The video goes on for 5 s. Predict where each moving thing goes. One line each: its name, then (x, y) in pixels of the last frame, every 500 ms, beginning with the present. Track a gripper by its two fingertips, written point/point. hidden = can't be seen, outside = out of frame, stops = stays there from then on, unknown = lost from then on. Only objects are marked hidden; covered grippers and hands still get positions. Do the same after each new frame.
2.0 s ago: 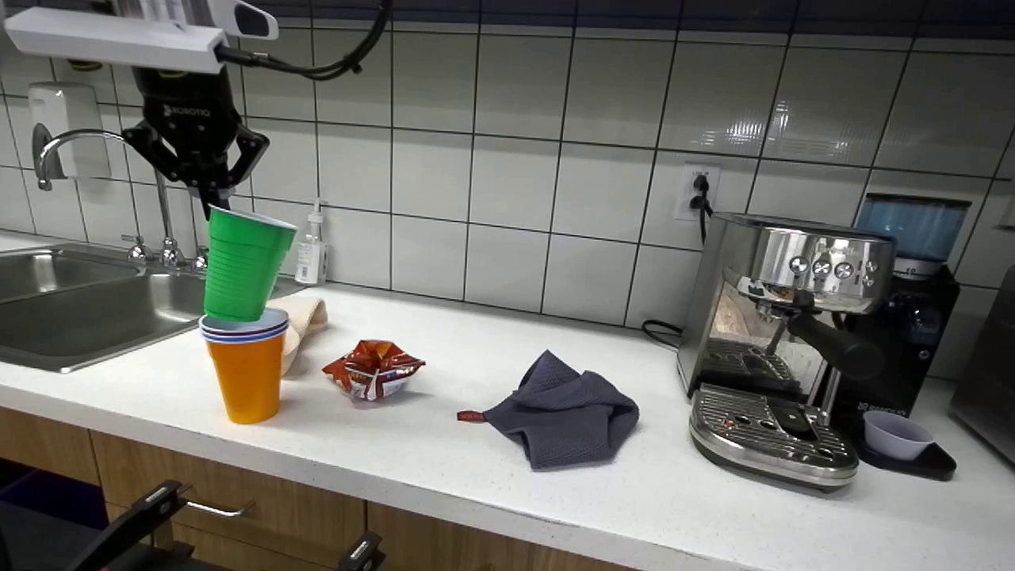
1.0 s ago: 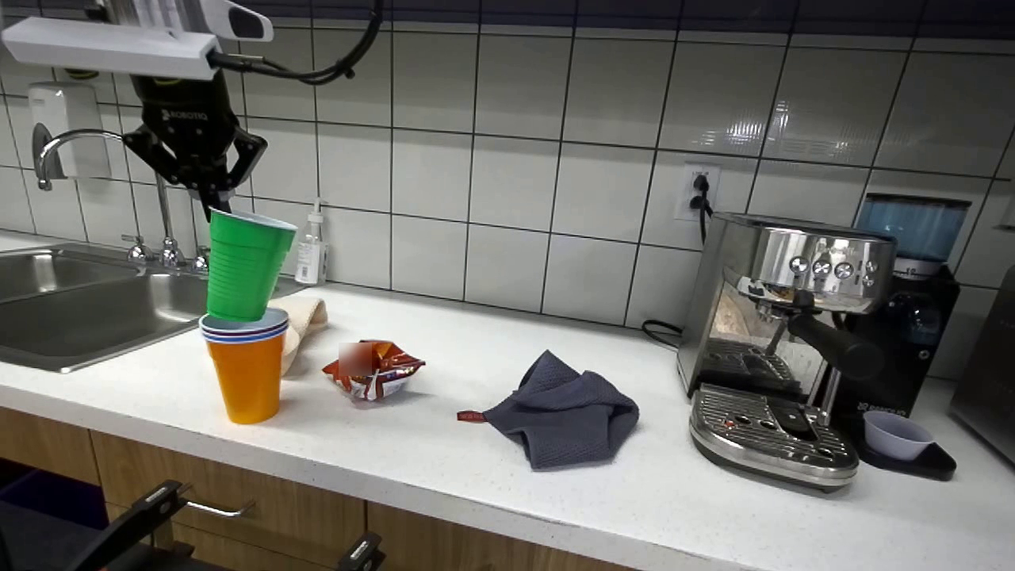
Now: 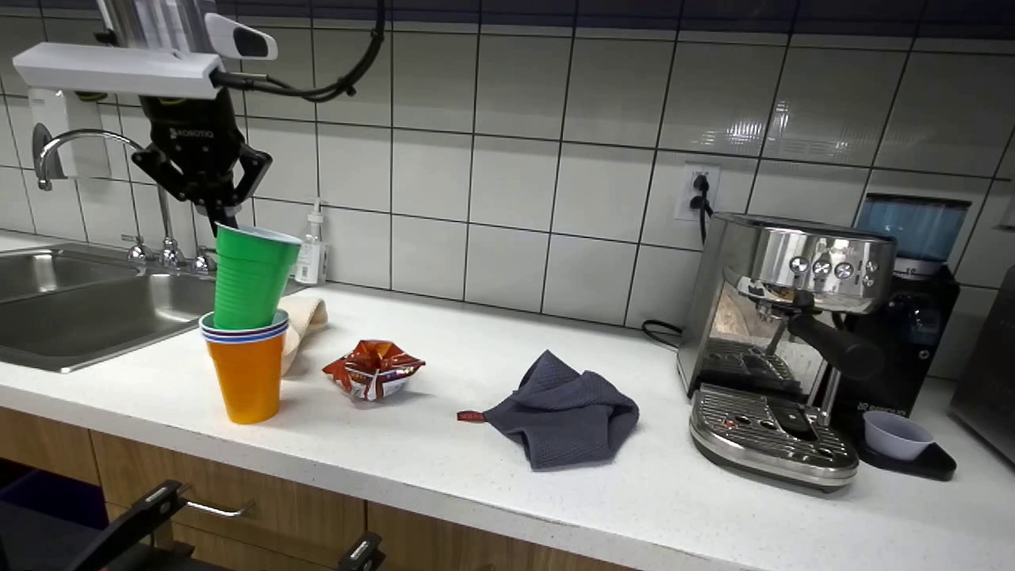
green plastic cup: (249, 282) (248, 288) (247, 297) (244, 305) (244, 317) (255, 324) (255, 331) (251, 336) (248, 340) (242, 355) (238, 360)
gripper: (230, 234)/(225, 234) (227, 240)/(222, 240) (225, 248)/(220, 249) (218, 257)/(213, 258) (218, 270)/(213, 270) (231, 278)/(227, 279) (230, 284)/(225, 285) (226, 289)/(221, 290) (225, 289)/(220, 289) (238, 287)/(204, 291) (253, 277)/(181, 286)

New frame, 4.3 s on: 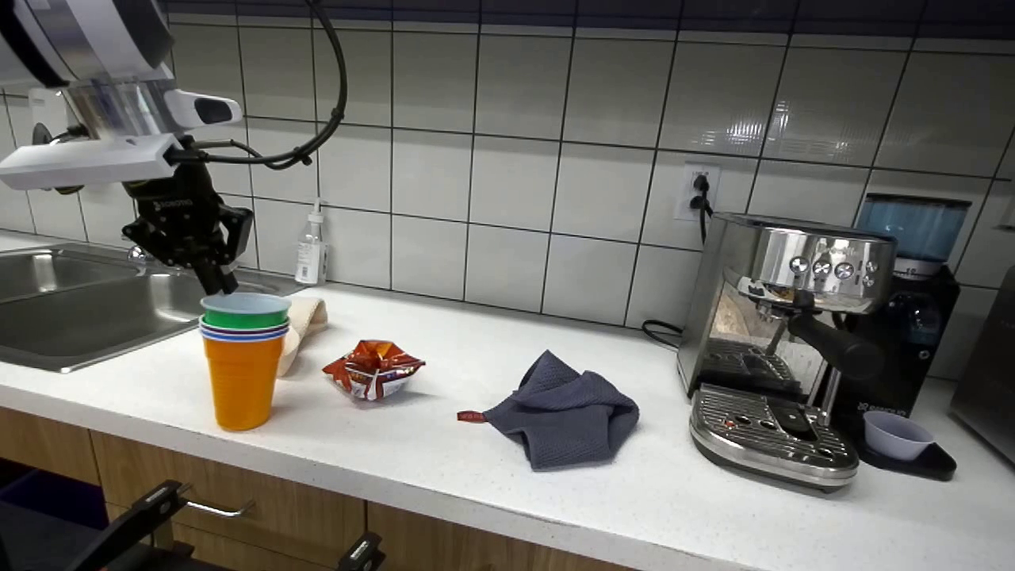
gripper: (229, 289)/(215, 290) (247, 282)/(191, 289) (253, 277)/(180, 286) (251, 280)/(180, 286) (251, 285)/(186, 282) (270, 274)/(209, 267) (283, 254)/(225, 246) (290, 236)/(233, 227) (294, 235)/(236, 225) (297, 230)/(234, 221) (286, 225)/(214, 215)

